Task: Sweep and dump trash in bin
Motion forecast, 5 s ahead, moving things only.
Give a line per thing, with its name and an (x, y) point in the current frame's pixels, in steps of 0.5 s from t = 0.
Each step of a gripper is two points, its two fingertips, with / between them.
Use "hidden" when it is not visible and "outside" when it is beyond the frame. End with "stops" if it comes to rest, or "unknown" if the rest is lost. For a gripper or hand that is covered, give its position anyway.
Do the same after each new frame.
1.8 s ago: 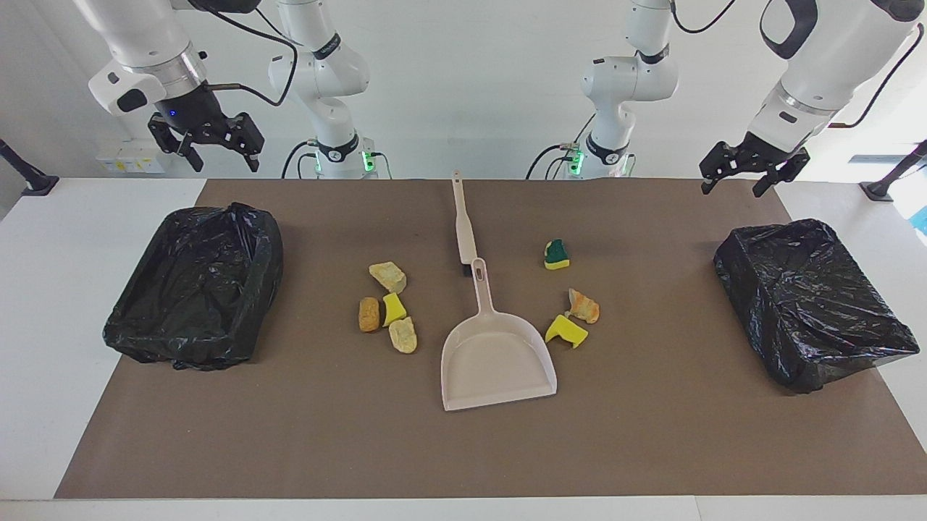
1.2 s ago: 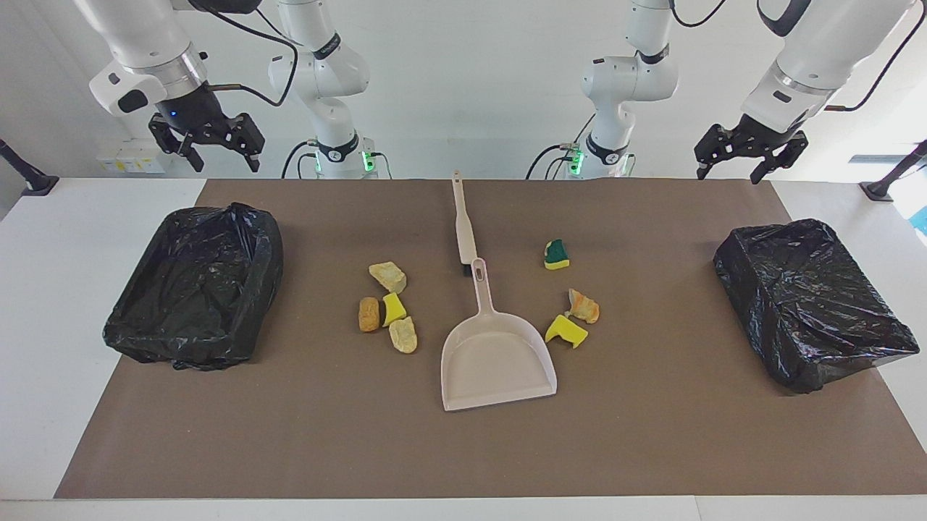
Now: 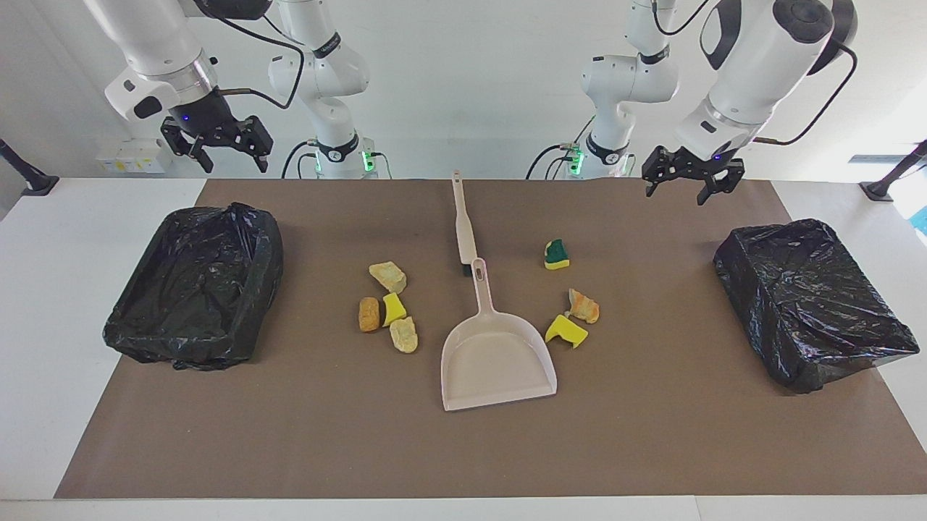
beige dustpan: (495, 349) (495, 349) (495, 349) (495, 349) (495, 349) (495, 349) (505, 347) (488, 348) (451, 339) (407, 317) (397, 307)
beige hand brush: (463, 227) (463, 227) (463, 227) (463, 227) hidden hidden hidden hidden (475, 230) (484, 234) (488, 239)
robot's left gripper: (653, 193)/(700, 200) (603, 207)/(648, 213) (545, 217)/(587, 221) (494, 218)/(531, 222) (458, 195)/(493, 200) (448, 198)/(481, 203) (445, 202)/(478, 206) (453, 205)/(474, 208) (470, 208)/(479, 208) (476, 210)/(486, 210) (477, 216)/(487, 216)
robot's right gripper: (212, 168)/(262, 168) (236, 192)/(288, 190) (332, 276)/(381, 275) (396, 286)/(441, 282) (449, 287)/(490, 279) (467, 289)/(504, 281) (478, 292)/(491, 289) (463, 294)/(477, 291) (410, 288)/(423, 280) (330, 283)/(341, 270) (332, 290)/(338, 276)

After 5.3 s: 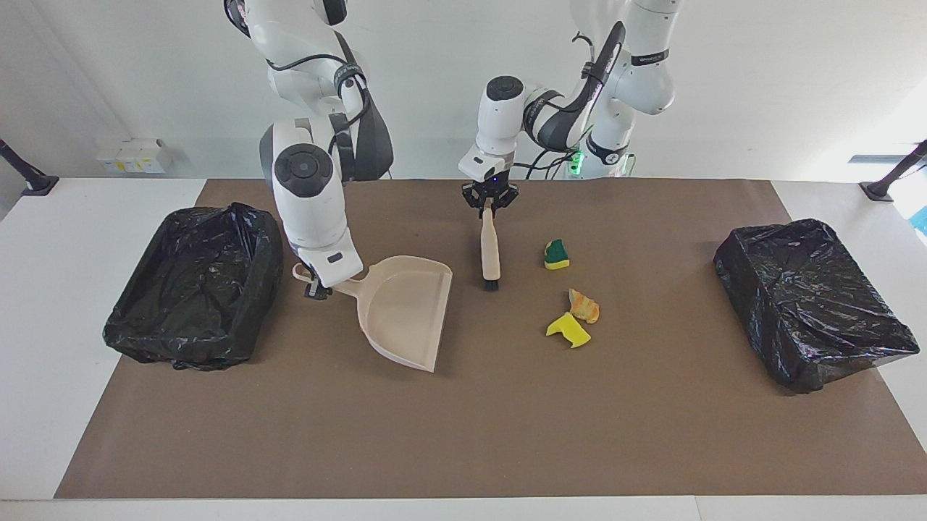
beige dustpan: (391, 305) (391, 305) (391, 305) (402, 305) (425, 303) (450, 300) (472, 301) (477, 300) stops
beige hand brush: (490, 242) (492, 242) (495, 243) (545, 253) (588, 262) (609, 264) (620, 250) (624, 227) (623, 254) (613, 289) (613, 293)
robot's left gripper: (479, 217)/(489, 217) (478, 218)/(490, 218) (484, 217)/(494, 217) (527, 222)/(537, 219) (569, 240)/(577, 236) (581, 244)/(590, 240) (602, 234)/(610, 228) (592, 198)/(600, 192) (595, 223)/(605, 219) (601, 263)/(612, 262) (606, 262)/(617, 263)
robot's right gripper: (326, 292)/(332, 278) (328, 292)/(333, 278) (328, 292)/(333, 278) (332, 292)/(337, 278) (376, 287)/(380, 274) (397, 289)/(400, 276) (422, 291)/(425, 278) stops

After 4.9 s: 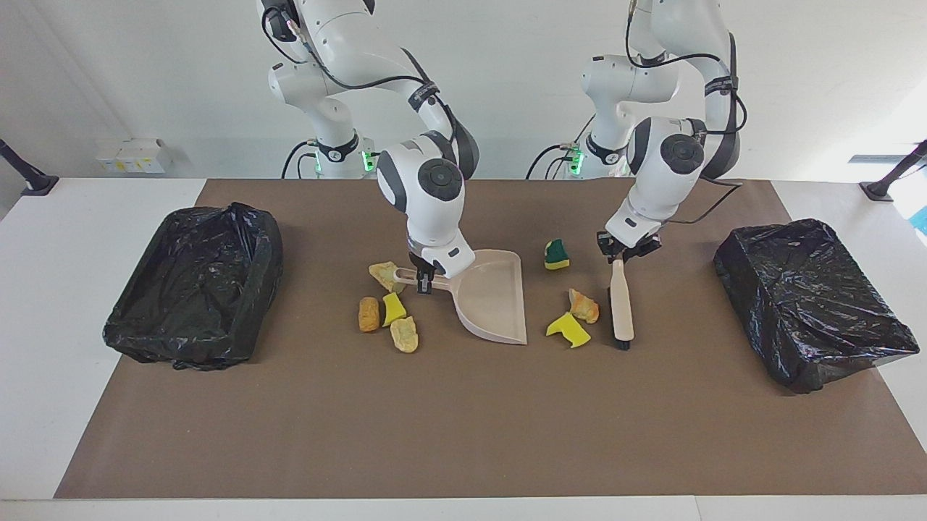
beige dustpan: (478, 294) (478, 294) (478, 294) (479, 291) (483, 283) (478, 276) (477, 274) (477, 274) (473, 276) (458, 281) (454, 277)
beige hand brush: (620, 294) (569, 287) (508, 259) (535, 256) (563, 226) (556, 223) (545, 231) (535, 243) (538, 250) (543, 238) (544, 241)
green and yellow sponge: (556, 255) (556, 255) (556, 255) (556, 255) (556, 255) (554, 255) (536, 262) (511, 273) (511, 280) (518, 286) (521, 292)
large yellow sponge piece: (569, 330) (540, 319) (475, 292) (477, 292) (479, 287) (474, 279) (471, 276) (470, 275) (467, 278) (452, 281) (448, 279)
golden croissant piece: (582, 305) (544, 294) (488, 268) (490, 268) (487, 260) (487, 254) (487, 252) (488, 252) (488, 256) (476, 260) (470, 256)
robot's left gripper: (610, 262)/(621, 262) (565, 255)/(575, 257) (507, 228)/(517, 230) (516, 226)/(525, 224) (534, 210)/(541, 204) (531, 207)/(538, 201) (516, 209)/(525, 206) (502, 222)/(511, 221) (522, 224)/(531, 223) (520, 201)/(530, 200) (531, 213)/(540, 211)
robot's right gripper: (422, 291)/(424, 278) (422, 291)/(424, 278) (422, 291)/(423, 278) (424, 294)/(424, 281) (427, 301)/(424, 290) (421, 287)/(419, 275) (422, 271)/(422, 259) (421, 271)/(422, 259) (419, 271)/(421, 259) (397, 270)/(401, 258) (392, 275)/(393, 263)

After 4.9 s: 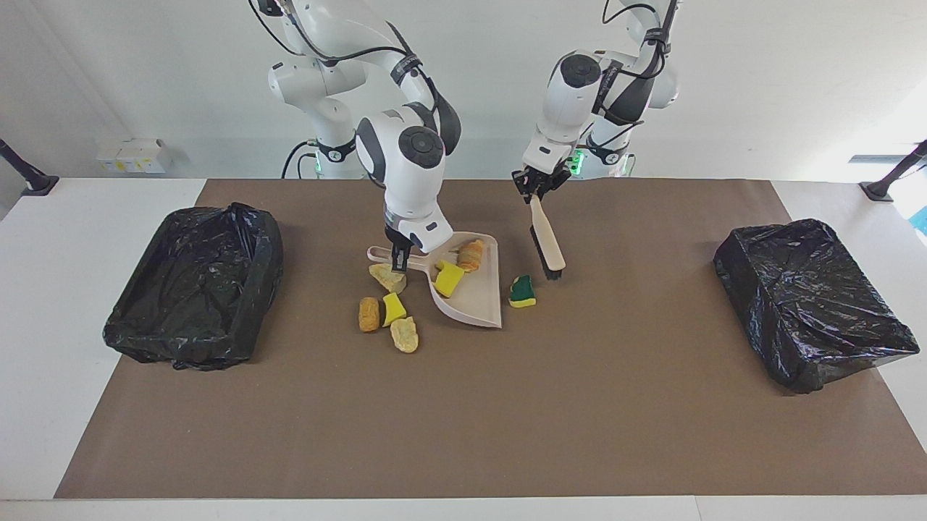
beige dustpan: (453, 276) (456, 278) (468, 278) (468, 278) (465, 279) (453, 283) (402, 287) (302, 288) (197, 264) (133, 243) (126, 247)
beige hand brush: (543, 232) (545, 260) (513, 252) (504, 250) (538, 260) (535, 244) (521, 223) (507, 210) (492, 208) stops
green and yellow sponge: (521, 292) (519, 291) (487, 280) (463, 273) (495, 282) (484, 287) (434, 292) (333, 293) (225, 272) (161, 254) (159, 260)
large yellow sponge piece: (448, 278) (450, 282) (461, 281) (463, 288) (475, 287) (463, 292) (409, 297) (302, 298) (193, 274) (129, 251) (127, 256)
golden croissant piece: (471, 255) (470, 259) (482, 256) (477, 261) (482, 260) (473, 264) (429, 267) (339, 264) (241, 244) (178, 228) (172, 236)
robot's left gripper: (526, 202)/(535, 201) (531, 234)/(540, 233) (502, 221)/(512, 222) (491, 220)/(501, 221) (527, 231)/(537, 230) (528, 219)/(538, 218) (506, 189)/(515, 189) (491, 186)/(500, 185) (496, 195)/(523, 193) (534, 214)/(570, 213) (619, 213)/(661, 217)
robot's right gripper: (397, 271)/(399, 259) (400, 278)/(400, 266) (413, 274)/(414, 262) (413, 274)/(414, 262) (413, 274)/(414, 262) (404, 276)/(406, 264) (350, 273)/(355, 261) (231, 262)/(241, 249) (124, 231)/(137, 220) (55, 204)/(69, 194) (40, 211)/(52, 200)

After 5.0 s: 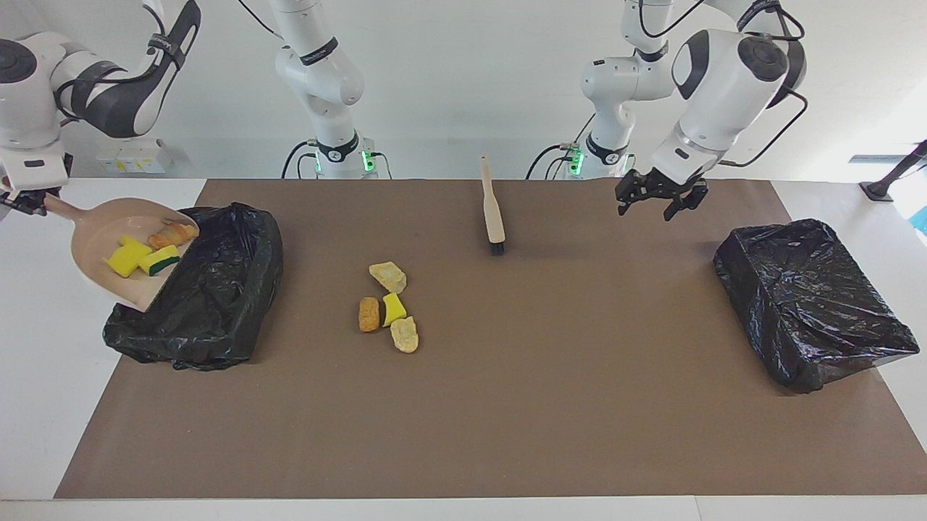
beige dustpan: (126, 247) (127, 250) (118, 243) (135, 208) (230, 229) (340, 266) (442, 294) (502, 310) (519, 320) stops
green and yellow sponge: (159, 260) (181, 270) (181, 298) stops
large yellow sponge piece: (127, 256) (148, 258) (180, 266) (179, 269) (169, 278) stops
golden croissant piece: (172, 236) (202, 253) (213, 268) (213, 268) hidden hidden (213, 268) stops
robot's left gripper: (621, 213)/(663, 217) (671, 192)/(717, 197) (689, 190)/(737, 194) (694, 189)/(742, 192) (704, 189)/(753, 192) (704, 189)/(753, 193) (706, 193)/(755, 196) (706, 194)/(755, 197) (704, 200)/(753, 203) (693, 211)/(742, 215) (644, 238)/(692, 246)
robot's right gripper: (40, 211)/(52, 200) (43, 220)/(53, 207) (33, 217)/(41, 203) (40, 167)/(50, 153) (157, 173)/(171, 163) (301, 195)/(318, 191) (427, 237)/(442, 235) (496, 253)/(510, 251) (504, 268)/(518, 267) (478, 263)/(518, 261) (453, 199)/(493, 198)

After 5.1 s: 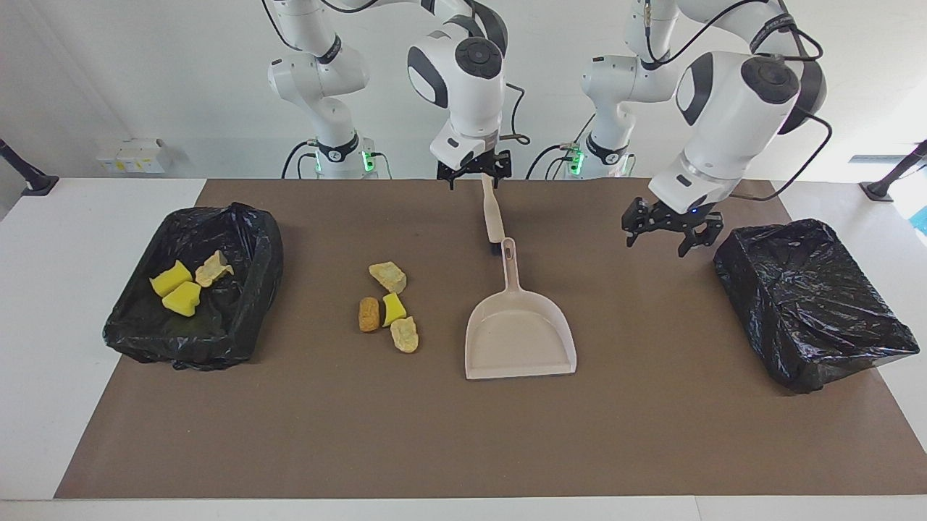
beige dustpan: (519, 323) (519, 323) (519, 323) (518, 323) (517, 323) (518, 323) (524, 327) (542, 337) (563, 339) (546, 313) (539, 291)
beige hand brush: (492, 208) (492, 208) (492, 208) (492, 208) (489, 209) (463, 214) (400, 238) (343, 286) (378, 282) (401, 273) (373, 271)
pale bread wedge: (387, 276) (387, 276) (387, 276) (387, 276) (387, 276) (387, 276) (387, 276) (388, 276) (395, 274) (407, 264) (407, 269)
brown bread nugget: (369, 314) (369, 314) (369, 314) (369, 314) (369, 314) (369, 314) (369, 314) (373, 313) (397, 306) (422, 300) (429, 300)
small yellow sponge piece: (392, 308) (392, 308) (392, 308) (392, 308) (392, 308) (392, 308) (392, 308) (396, 307) (416, 303) (441, 300) (447, 300)
robot's left gripper: (632, 245)/(679, 253) (552, 278)/(595, 284) (498, 273)/(537, 278) (503, 265)/(527, 266) (506, 267)/(521, 268) (508, 267)/(520, 268) (514, 270)/(526, 271) (532, 280)/(545, 281) (572, 272)/(586, 275) (590, 259)/(600, 268) (593, 255)/(599, 266)
robot's right gripper: (453, 188)/(493, 186) (463, 166)/(497, 162) (467, 179)/(499, 175) (477, 179)/(492, 176) (480, 178)/(489, 177) (463, 176)/(472, 176) (400, 199)/(410, 200) (332, 249)/(343, 250) (366, 244)/(377, 244) (405, 233)/(415, 234) (385, 227)/(395, 230)

